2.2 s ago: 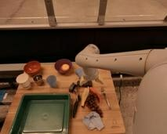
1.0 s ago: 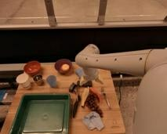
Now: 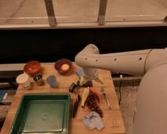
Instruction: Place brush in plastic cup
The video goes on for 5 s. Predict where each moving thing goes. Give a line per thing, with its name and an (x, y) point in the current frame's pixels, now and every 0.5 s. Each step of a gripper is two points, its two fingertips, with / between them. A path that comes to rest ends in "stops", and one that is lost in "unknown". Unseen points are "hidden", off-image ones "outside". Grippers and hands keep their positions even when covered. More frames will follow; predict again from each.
robot's right gripper: (82, 85)/(101, 82) (74, 83)/(91, 77) (71, 86)/(86, 80) (66, 91)/(81, 85) (65, 93)/(81, 87) (64, 89)/(80, 82) (66, 89)/(81, 83) (70, 90)/(86, 85) (70, 93)/(86, 89) (67, 95)/(82, 90) (71, 95)/(77, 93)

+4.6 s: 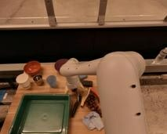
black-handled dish brush: (76, 100) (74, 100) (74, 99) (74, 95) (76, 85) (75, 78) (69, 81) (62, 84) (62, 85) (61, 86) (57, 86)
robot's right gripper: (68, 95)/(81, 91) (72, 95)/(76, 94) (74, 94)/(75, 94) (75, 90)/(76, 89) (76, 77)/(77, 76) (74, 69)/(75, 68) (66, 76)/(67, 75) (59, 77)/(60, 77) (59, 78)/(60, 77) (58, 80)/(59, 80) (54, 80)/(55, 80)

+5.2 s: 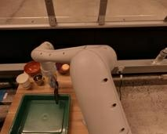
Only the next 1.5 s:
robot's right gripper: (52, 81)/(53, 81) (49, 84)/(53, 81) (45, 86)/(57, 77) (44, 87)/(57, 76)

